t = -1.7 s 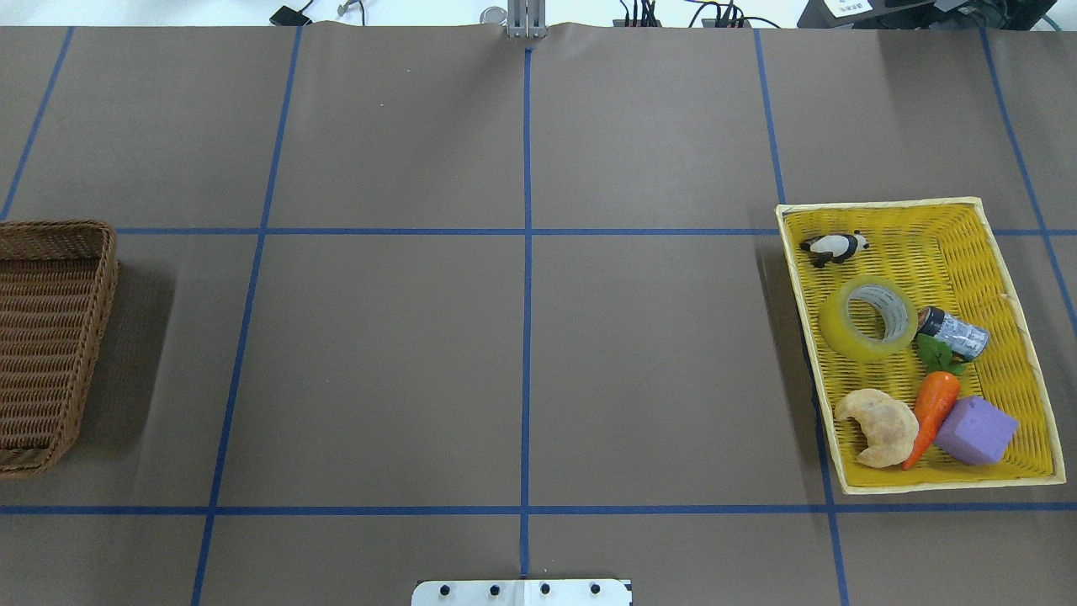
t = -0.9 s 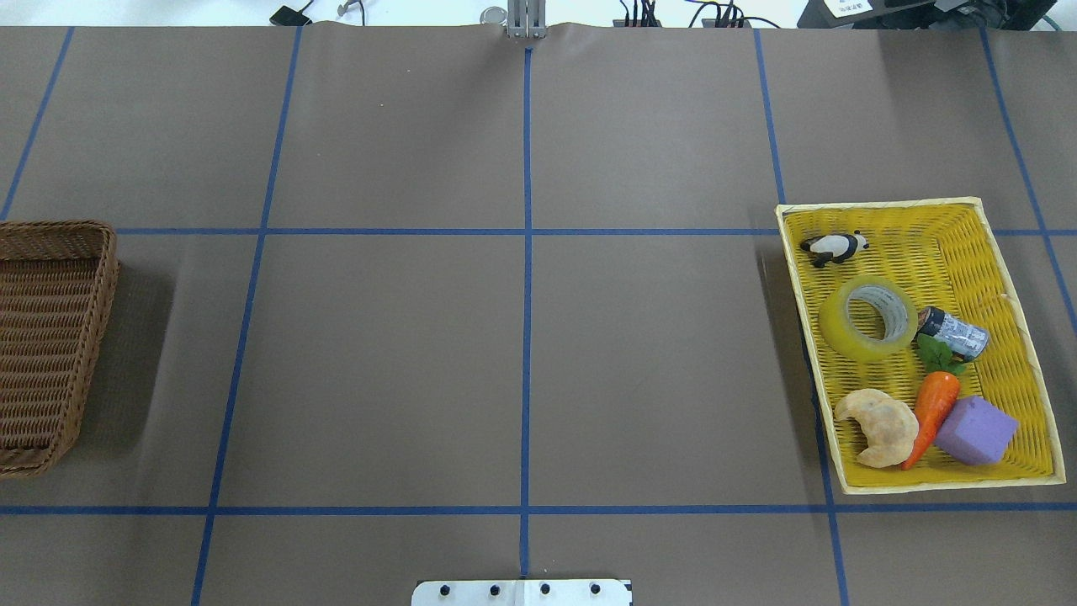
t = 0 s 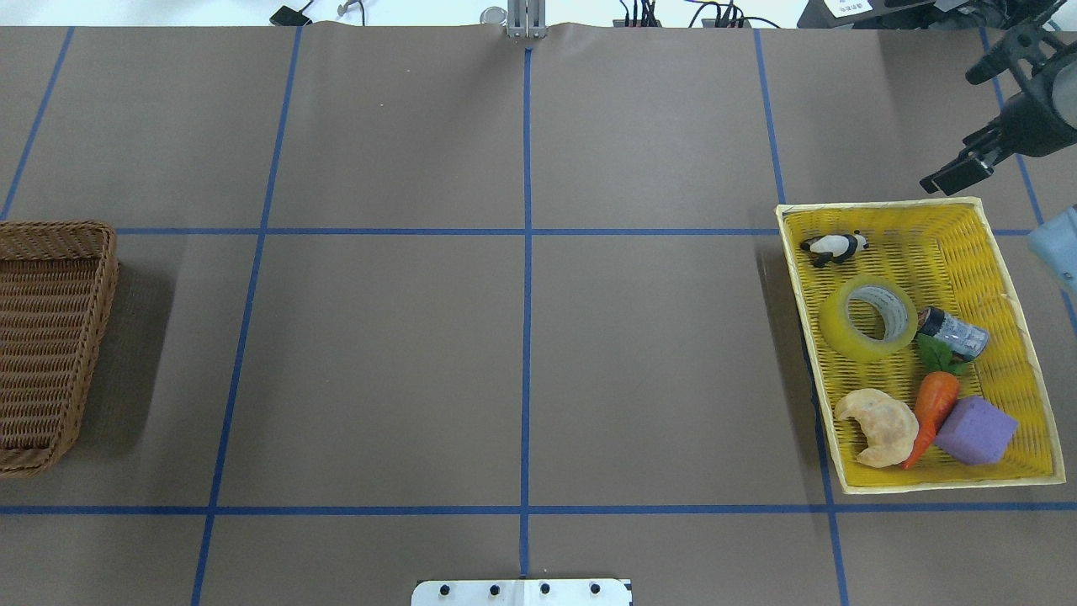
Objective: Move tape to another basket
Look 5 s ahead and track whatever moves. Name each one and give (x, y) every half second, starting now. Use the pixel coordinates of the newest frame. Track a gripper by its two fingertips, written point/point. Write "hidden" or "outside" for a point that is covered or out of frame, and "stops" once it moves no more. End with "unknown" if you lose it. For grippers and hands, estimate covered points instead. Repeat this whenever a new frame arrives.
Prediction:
yellow tape roll: (868, 318) (868, 318) (868, 318) (864, 315) (852, 300) (823, 251) (794, 202) (689, 194) (546, 208) (458, 226) (405, 241)
robot's left gripper: outside outside outside outside outside outside outside outside outside/(11, 144) (148, 137)/(185, 134) (268, 171)/(301, 167)
robot's right gripper: (923, 188)/(963, 149) (883, 239)/(916, 198) (876, 294)/(906, 255) (869, 309)/(896, 273) (871, 293)/(878, 283) (883, 251)/(891, 241) (838, 182)/(847, 174) (706, 175)/(718, 169) (570, 200)/(584, 195) (485, 220)/(501, 215) (429, 236)/(445, 231)

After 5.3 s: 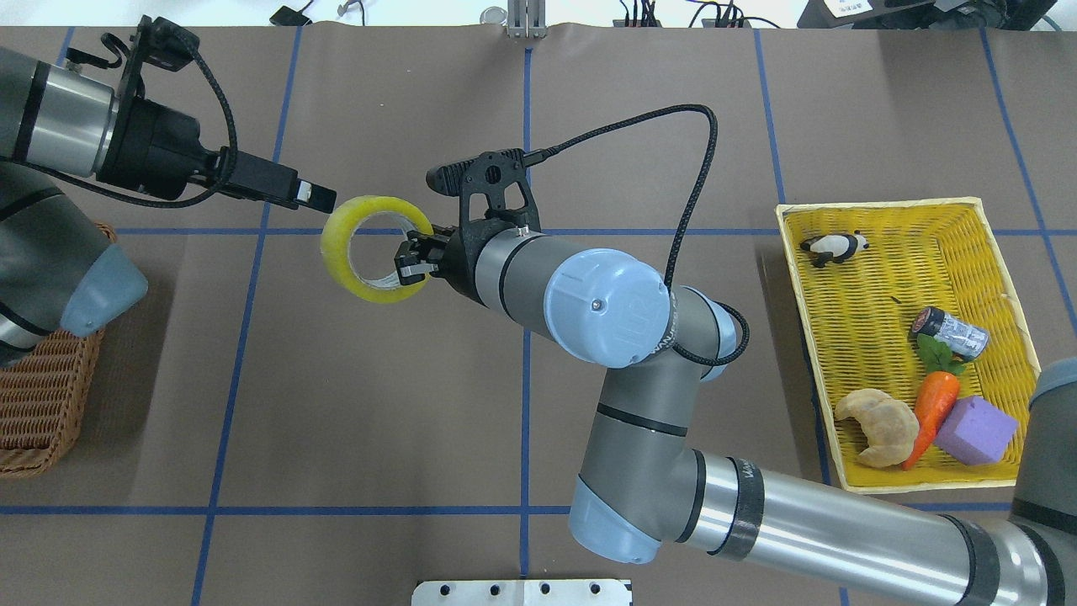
yellow tape roll: (377, 247) (369, 247) (365, 244) (364, 243) (367, 244) (361, 247) (334, 259) (239, 261) (106, 259) (26, 275) (4, 294)
robot's left gripper: (301, 199)/(332, 201) (307, 209)/(338, 213) (307, 213)/(338, 217) (319, 217)/(340, 220) (324, 221)/(341, 224) (321, 224)/(338, 226) (291, 237)/(307, 240) (196, 244)/(211, 245) (48, 248)/(62, 242) outside outside
robot's right gripper: (410, 238)/(426, 233) (403, 237)/(419, 232) (398, 234)/(415, 229) (397, 233)/(414, 228) (376, 225)/(418, 217) (387, 236)/(462, 221) (454, 221)/(524, 209) (597, 170)/(662, 166) (709, 126)/(773, 114) (826, 96)/(886, 77) (997, 82)/(1060, 64)

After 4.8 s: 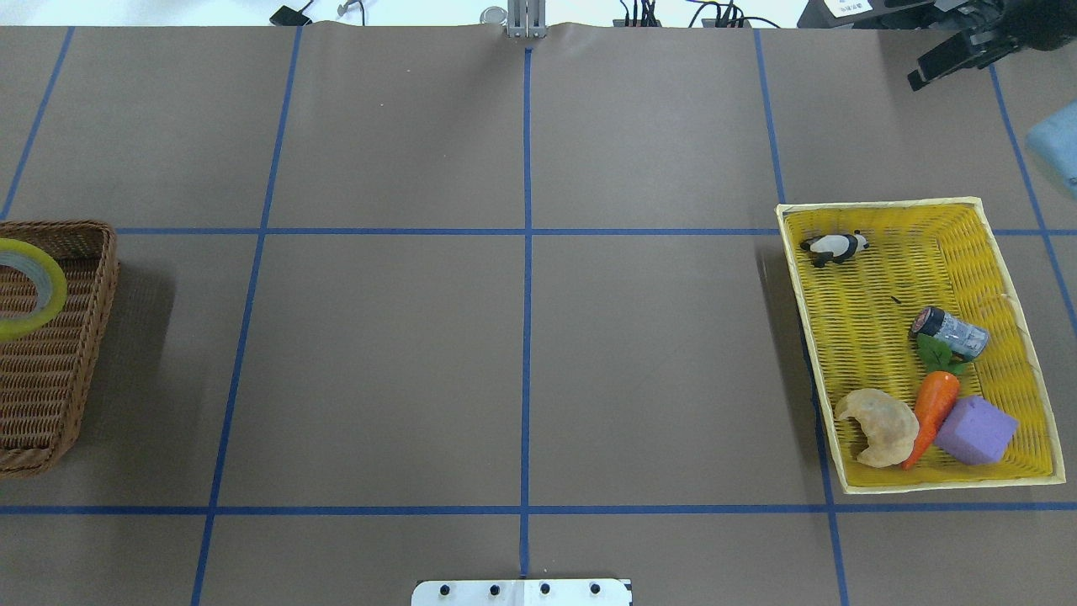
yellow tape roll: (5, 288) (2, 301) (2, 310) (9, 310) (10, 310) (5, 312) stops
robot's right gripper: (907, 86)/(967, 65) outside outside outside outside outside outside outside outside stops

